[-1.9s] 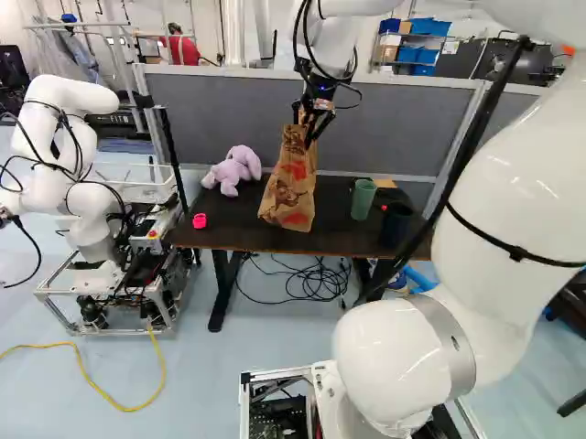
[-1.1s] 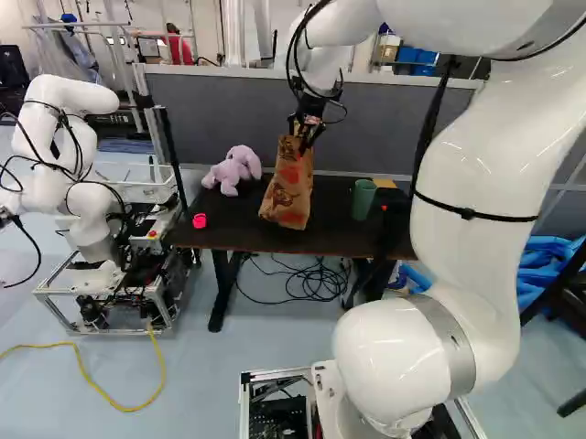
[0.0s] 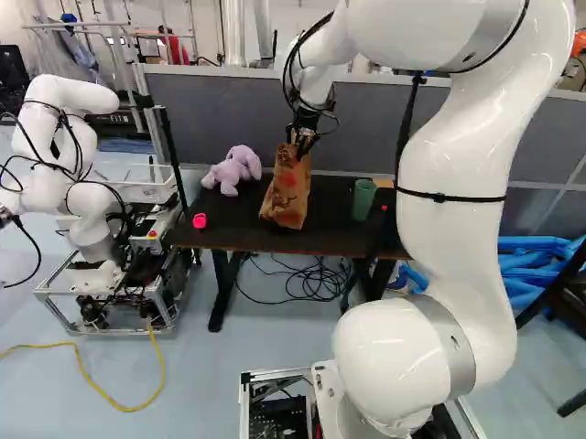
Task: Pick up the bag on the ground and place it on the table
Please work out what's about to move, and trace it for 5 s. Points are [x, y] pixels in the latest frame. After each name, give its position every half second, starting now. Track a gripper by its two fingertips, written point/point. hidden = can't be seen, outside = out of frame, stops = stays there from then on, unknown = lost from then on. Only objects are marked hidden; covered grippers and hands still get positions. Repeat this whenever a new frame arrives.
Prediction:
brown paper bag: [287, 189] [287, 195] [285, 192] [285, 191] [285, 189] [285, 189] [285, 188] [285, 187] [285, 187] [283, 184] [282, 178]
robot's right gripper: [292, 166]/[294, 167] [291, 173]/[293, 173] [281, 168]/[304, 174] [277, 164]/[311, 173] [277, 158]/[311, 168] [277, 152]/[313, 162] [277, 146]/[315, 157] [278, 141]/[318, 152] stops

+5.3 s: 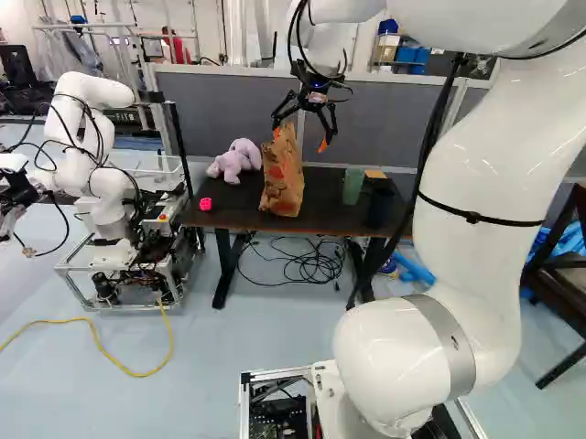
brown paper bag: [282, 175] [281, 168] [280, 164] stops
robot's right gripper: [278, 141]/[318, 152] [278, 141]/[318, 152] [278, 141]/[318, 152] [278, 141]/[318, 152] [278, 142]/[318, 153] [279, 144]/[319, 155] [282, 150]/[320, 160] [285, 156]/[323, 166] [290, 165]/[326, 172] [294, 174]/[331, 179] [298, 182]/[335, 185]

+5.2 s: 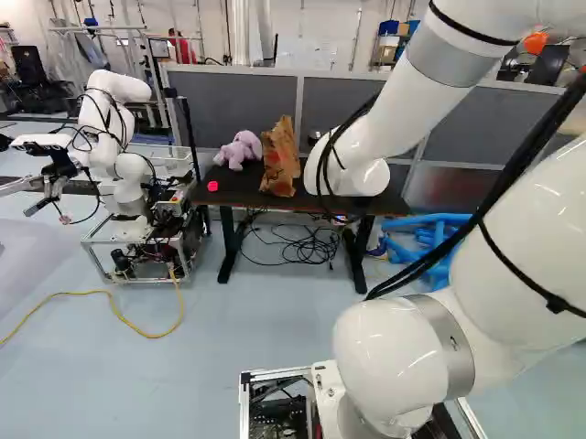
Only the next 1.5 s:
robot's right gripper: [299, 185]/[336, 187] [301, 191]/[340, 191] [302, 195]/[342, 194] [303, 197]/[343, 195]

